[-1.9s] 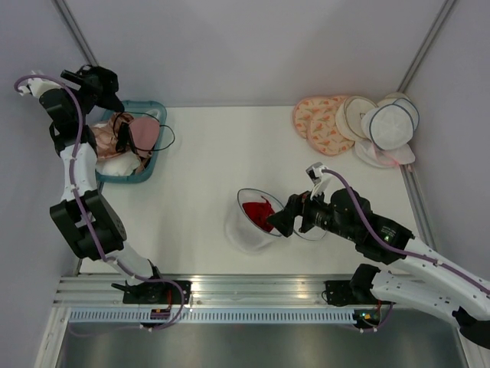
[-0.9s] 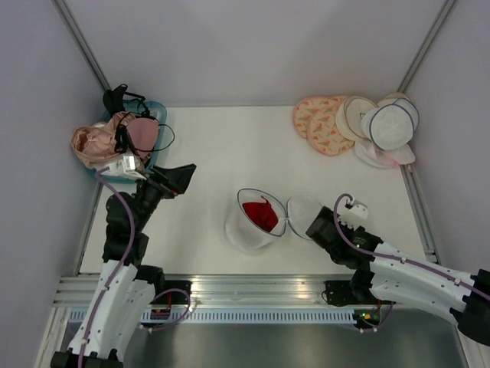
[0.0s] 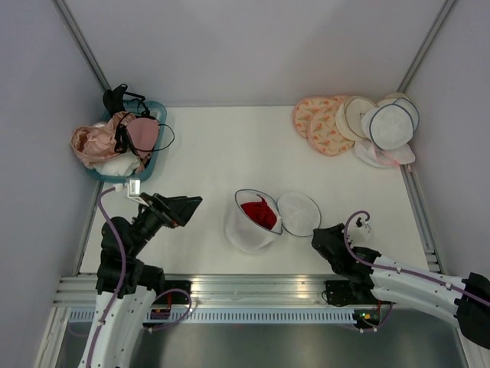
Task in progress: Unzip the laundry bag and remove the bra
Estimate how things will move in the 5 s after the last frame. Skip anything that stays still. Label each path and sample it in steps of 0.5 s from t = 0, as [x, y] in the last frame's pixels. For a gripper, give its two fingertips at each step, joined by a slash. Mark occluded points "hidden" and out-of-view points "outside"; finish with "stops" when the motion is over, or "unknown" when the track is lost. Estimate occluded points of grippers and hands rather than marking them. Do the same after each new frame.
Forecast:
red bra: [259, 213] [258, 214] [258, 214] [259, 213] [259, 213] [259, 213] [260, 212] [260, 211] [262, 197] [212, 141] [155, 89]
robot's left gripper: [187, 196]/[200, 196] [187, 203]/[200, 203] [187, 208]/[200, 209] [202, 196]/[213, 197] [255, 199]/[271, 202] [255, 212]/[273, 215] [268, 216]/[269, 216] [269, 207]/[269, 207] [268, 184]/[268, 184] [220, 115]/[220, 115] [130, 37]/[130, 37]
robot's right gripper: [316, 230]/[316, 231] [322, 198]/[322, 198] [299, 187]/[299, 187] [304, 204]/[325, 209] [310, 206]/[331, 212] [318, 210]/[339, 217] [316, 212]/[338, 218] [313, 213]/[335, 218] [310, 214]/[332, 218] [309, 215]/[330, 219] [300, 220]/[322, 222]

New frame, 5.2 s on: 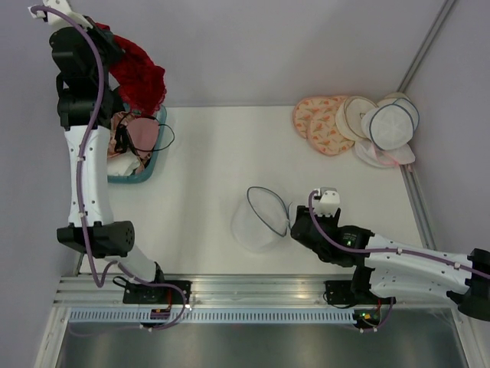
white mesh laundry bag: [274, 219] [275, 219] [275, 218] [273, 217] [271, 215] [269, 214] [268, 213] [268, 213] [268, 213] [266, 210] [272, 206]
red bra: [133, 71] [117, 84] [124, 83] [144, 87] [141, 105] [129, 112] stops
robot's left gripper: [108, 32]/[108, 32] [81, 53]/[81, 53] [99, 54]/[99, 54] [151, 63]/[151, 63] [125, 105]/[125, 105] [89, 127]/[89, 127] [104, 145]/[120, 126] [179, 145]/[200, 137] [220, 198]/[235, 203] [216, 208]/[229, 213] [206, 209]/[220, 214]
robot's right gripper: [297, 222]/[319, 223] [287, 226]/[309, 224] [282, 225]/[303, 222] [282, 222]/[303, 220] [276, 220]/[297, 217] [274, 222]/[295, 218] [273, 214]/[299, 211] [302, 212]/[327, 220] [306, 225]/[328, 236] [312, 229]/[312, 229] [331, 185]/[331, 185]

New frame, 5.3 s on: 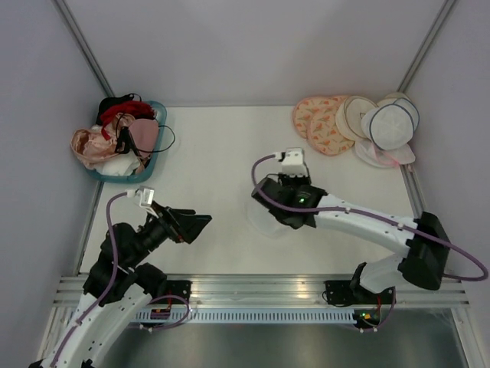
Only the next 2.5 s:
white mesh laundry bag: [276, 204] [272, 204] [269, 208] stops
robot's left gripper: [195, 210]/[210, 215] [180, 215]/[197, 216] [181, 216]/[196, 220] [185, 216]/[201, 218] [203, 214]/[216, 221] [215, 217]/[225, 229]
robot's right gripper: [310, 177]/[310, 177] [250, 211]/[250, 211] [248, 224]/[270, 214] [289, 232]/[312, 222] [294, 233]/[316, 224] [289, 236]/[312, 227]

